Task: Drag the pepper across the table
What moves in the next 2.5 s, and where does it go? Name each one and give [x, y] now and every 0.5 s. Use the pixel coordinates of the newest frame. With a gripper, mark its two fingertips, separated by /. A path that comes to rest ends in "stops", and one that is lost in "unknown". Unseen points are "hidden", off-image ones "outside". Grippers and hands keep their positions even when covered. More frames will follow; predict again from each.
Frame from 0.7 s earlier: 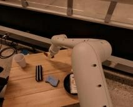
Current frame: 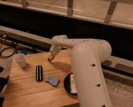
robot gripper: [48, 59]/[50, 60] [49, 59]/[51, 61] [52, 58]/[53, 59] [57, 58]/[58, 59] [64, 57]/[65, 59] [70, 58]/[71, 59]

